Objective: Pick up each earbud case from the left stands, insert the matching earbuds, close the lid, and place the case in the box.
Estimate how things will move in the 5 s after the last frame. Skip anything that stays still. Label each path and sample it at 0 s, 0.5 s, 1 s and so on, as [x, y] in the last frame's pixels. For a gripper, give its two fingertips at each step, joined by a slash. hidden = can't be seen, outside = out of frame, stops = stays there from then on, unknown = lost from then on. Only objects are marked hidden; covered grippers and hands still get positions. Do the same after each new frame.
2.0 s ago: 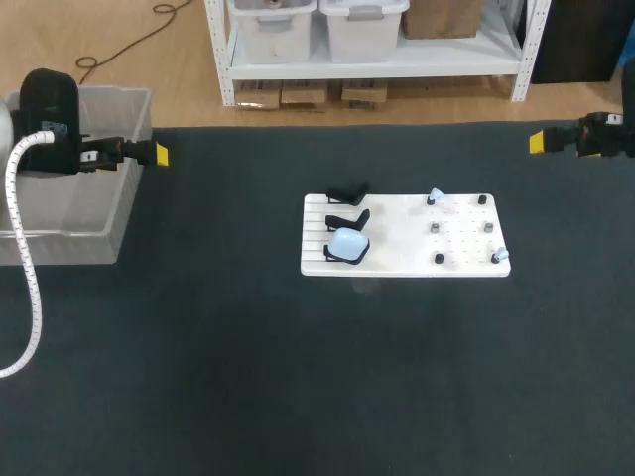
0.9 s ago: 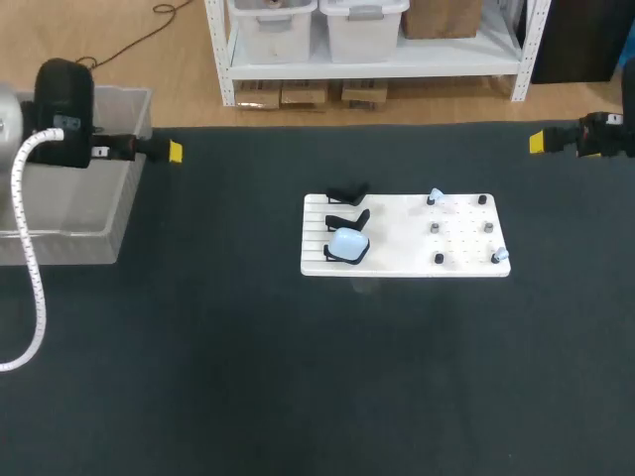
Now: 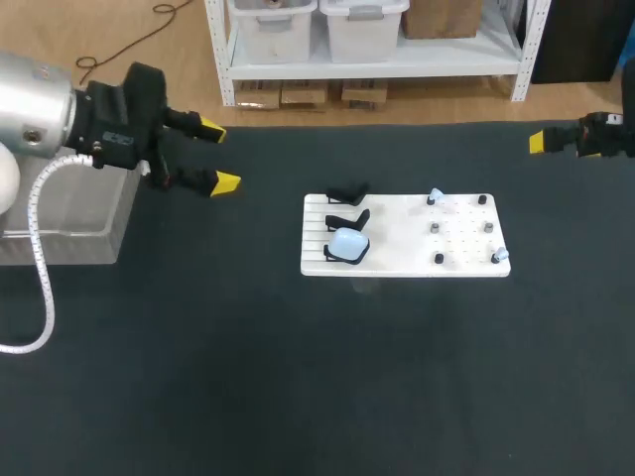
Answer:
robot's left gripper: [220, 136]/[234, 180] [264, 167]/[260, 215] [280, 195]/[275, 239] [302, 214]/[296, 257] [319, 219]/[314, 263] [324, 231]/[322, 256] [332, 237]/[330, 257] [341, 238]/[339, 257] [345, 238]/[343, 257] stops

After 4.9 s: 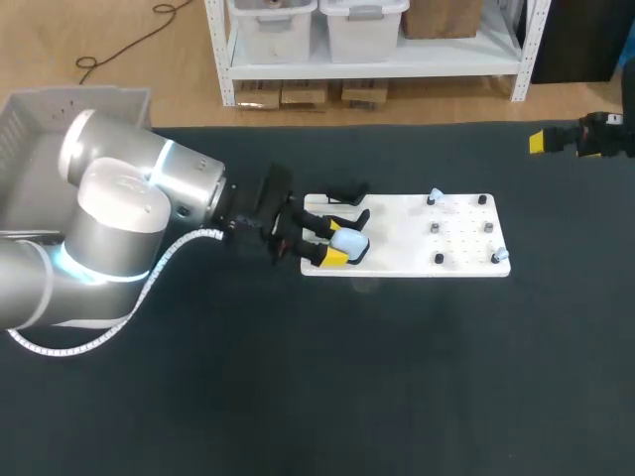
light blue earbud case: [348, 244] [347, 243] [338, 219] [330, 201] [332, 204] [338, 215] stops
robot's left gripper: [348, 241]/[346, 258] [347, 244]/[346, 254] [338, 205]/[336, 216] [332, 200]/[331, 212] [332, 201]/[331, 213] [340, 217]/[339, 229] [344, 220]/[343, 232] [344, 216]/[343, 228] stops
robot's right gripper: [533, 148]/[577, 151] [533, 148]/[577, 151] [533, 148]/[577, 151] [533, 148]/[577, 151] [533, 148]/[577, 151] [524, 162]/[567, 162] [476, 203]/[518, 188] [429, 226]/[476, 210] [379, 238]/[432, 220] [351, 238]/[404, 221] [346, 230]/[398, 216]

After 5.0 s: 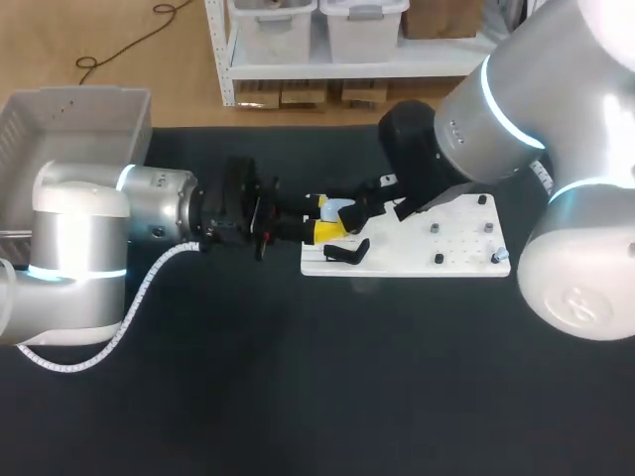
robot's right gripper: [346, 230]/[398, 216] [344, 226]/[396, 213] [345, 222]/[397, 210] [352, 200]/[404, 189] [410, 191]/[464, 174] [462, 224]/[515, 200] [484, 252]/[527, 231] [498, 262]/[523, 248] [499, 261]/[521, 247] [499, 260]/[519, 246] [500, 262]/[516, 251]

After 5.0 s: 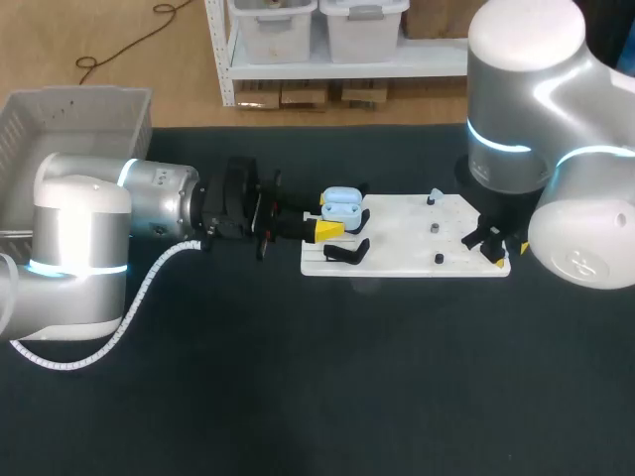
light blue earbud case: [341, 209] [341, 209] [341, 209] [341, 209] [341, 209] [341, 209] [341, 209] [349, 216] stops
light blue earbud: [501, 255] [501, 255] [504, 252] [482, 232] [421, 207] [379, 210] [365, 203] [357, 200] [358, 199] [354, 206] [353, 211]
robot's left gripper: [345, 212]/[343, 225] [345, 212]/[343, 225] [345, 212]/[343, 225] [345, 212]/[343, 225] [345, 212]/[343, 225] [345, 212]/[343, 225] [345, 212]/[343, 225] [353, 219]/[351, 232] stops
robot's right gripper: [500, 262]/[516, 252] [502, 261]/[511, 255] [503, 260]/[512, 254] [486, 242]/[497, 238] [417, 217]/[430, 215] [378, 216]/[391, 213] [367, 209]/[380, 209] [356, 206]/[368, 208] [357, 205]/[369, 207] [353, 211]/[365, 213] [353, 217]/[364, 220]

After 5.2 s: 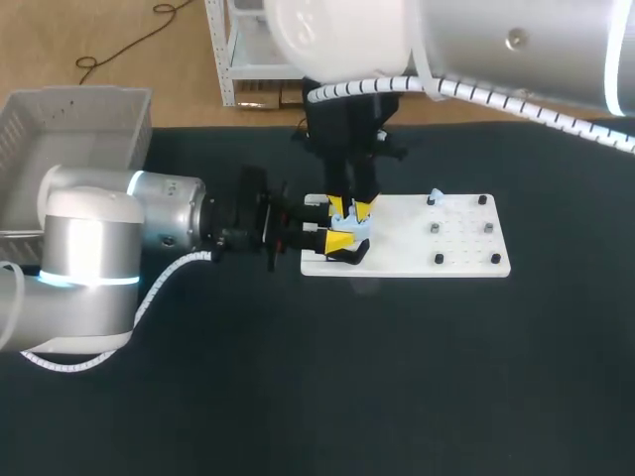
robot's right gripper: [351, 218]/[362, 221] [350, 217]/[361, 220] [353, 217]/[364, 220] [355, 218]/[366, 220] [355, 220]/[366, 222] [338, 193]/[368, 201] [380, 178]/[415, 184] [425, 180]/[457, 184] [431, 183]/[473, 177] [435, 191]/[475, 187] [433, 196]/[460, 196]

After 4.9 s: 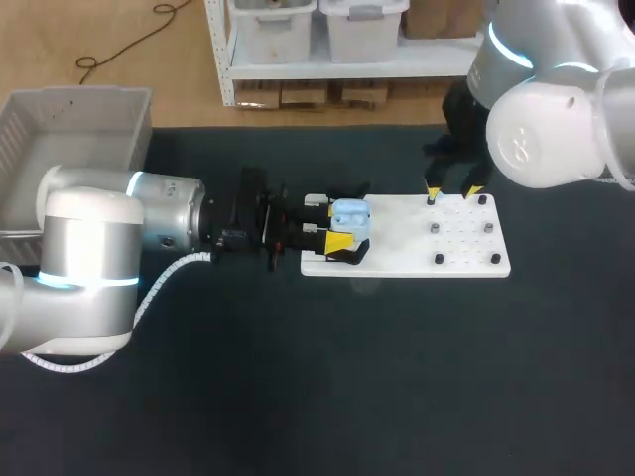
light blue earbud: [436, 195] [436, 195] [436, 196] [436, 196] [437, 192] [438, 186] [438, 179] [418, 179] [384, 183] [367, 192] [355, 200]
robot's right gripper: [434, 196]/[463, 195] [429, 196]/[454, 196] [429, 197]/[450, 198] [429, 198]/[445, 199] [431, 198]/[443, 199] [431, 198]/[441, 198] [436, 186]/[446, 185] [421, 165]/[433, 164] [379, 186]/[391, 184] [361, 187]/[373, 185] [352, 196]/[363, 193]

